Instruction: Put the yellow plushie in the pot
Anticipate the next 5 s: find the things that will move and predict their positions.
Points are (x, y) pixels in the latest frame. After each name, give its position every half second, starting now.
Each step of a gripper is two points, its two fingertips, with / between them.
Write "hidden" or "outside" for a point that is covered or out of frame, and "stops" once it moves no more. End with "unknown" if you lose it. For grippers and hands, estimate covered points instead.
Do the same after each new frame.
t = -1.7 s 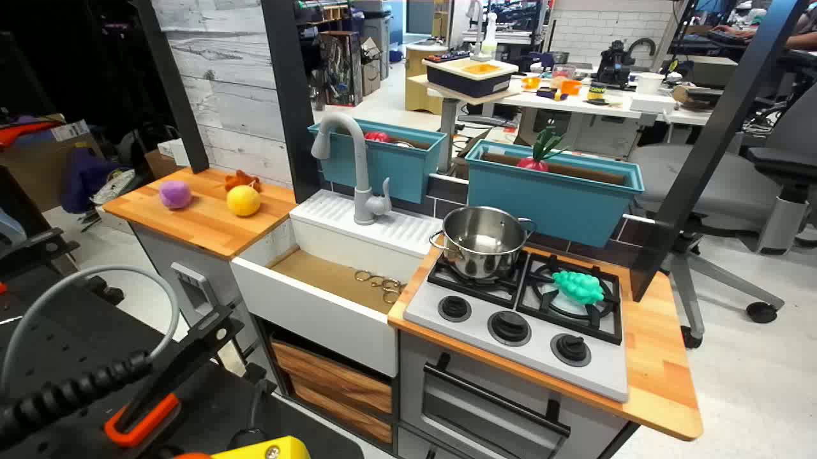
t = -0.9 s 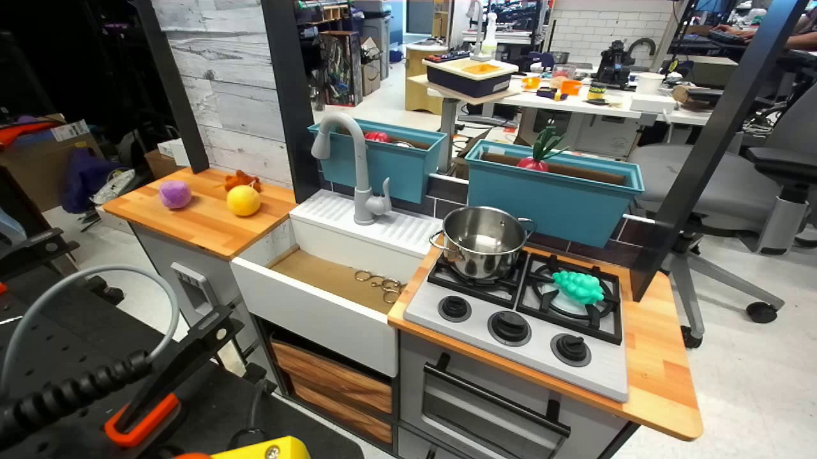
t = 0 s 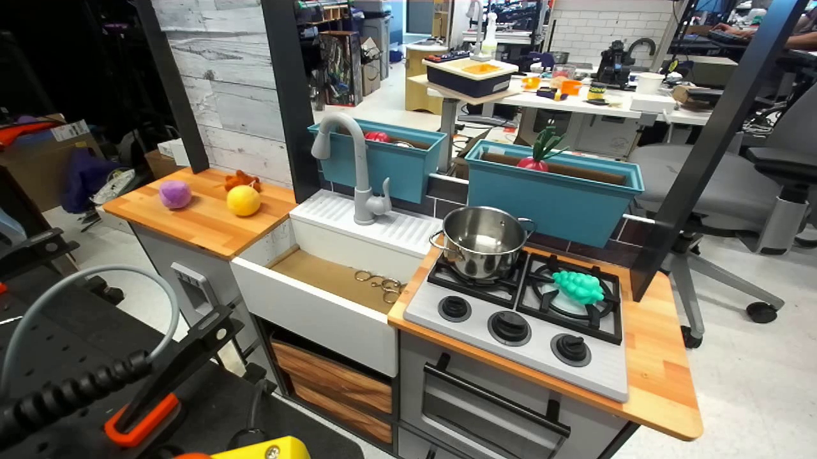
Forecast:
gripper: outside outside outside outside (185, 59)/(134, 61) (220, 108)/(176, 106) (237, 144)/(196, 143) (249, 164)/(211, 164) (256, 175)/(219, 175) (260, 189)/(224, 188) (258, 206)/(223, 205)

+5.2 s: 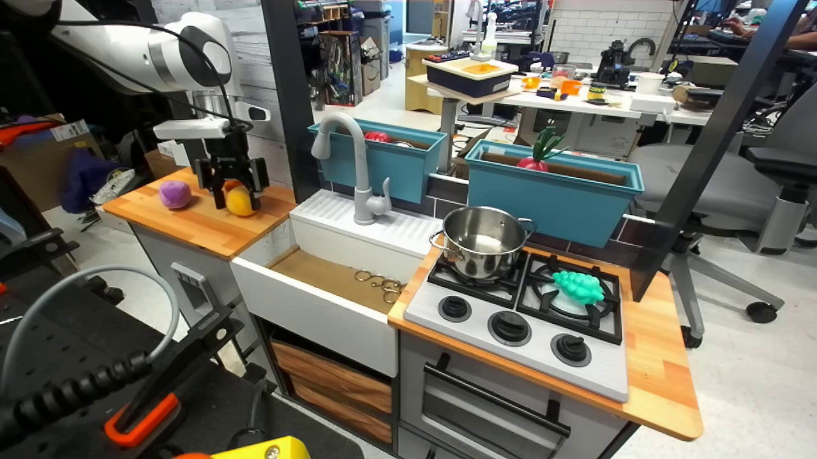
yellow plushie: (243, 200) (240, 188) (238, 177) (236, 166) (237, 175) (254, 164) (299, 138) (360, 122) (422, 121) (460, 146) (468, 186)
gripper: (257, 209)/(224, 208) (251, 212)/(237, 212) (248, 193)/(240, 194) (241, 182)/(232, 183) (227, 208)/(217, 208) (257, 185)/(248, 183) (287, 160)/(278, 155) (349, 143)/(341, 136) (418, 149)/(410, 144) (455, 170)/(447, 166) (464, 209)/(458, 204)

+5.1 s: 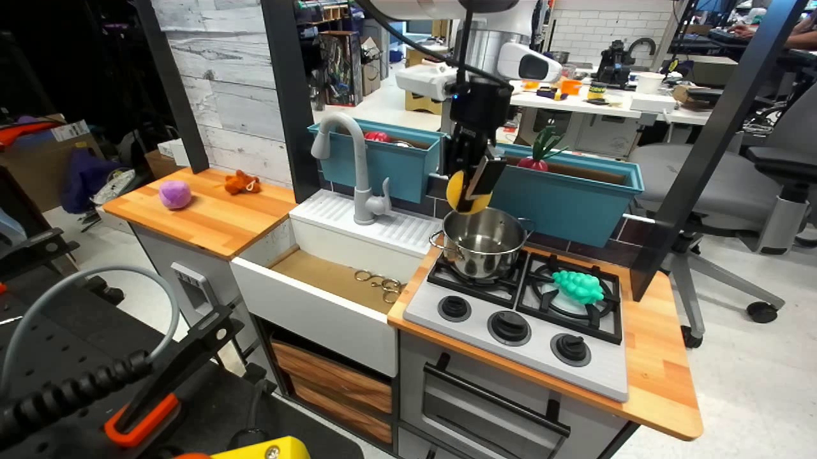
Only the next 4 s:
yellow plushie: (468, 191) (471, 208) (476, 213) (474, 222) (473, 231) (471, 240) stops
gripper: (464, 214)/(458, 209) (465, 231)/(459, 226) (472, 236)/(458, 223) (465, 213)/(440, 197) (419, 217)/(389, 206) (385, 216)/(349, 210) (358, 225)/(311, 225) (334, 232)/(279, 243) (294, 231)/(236, 244)

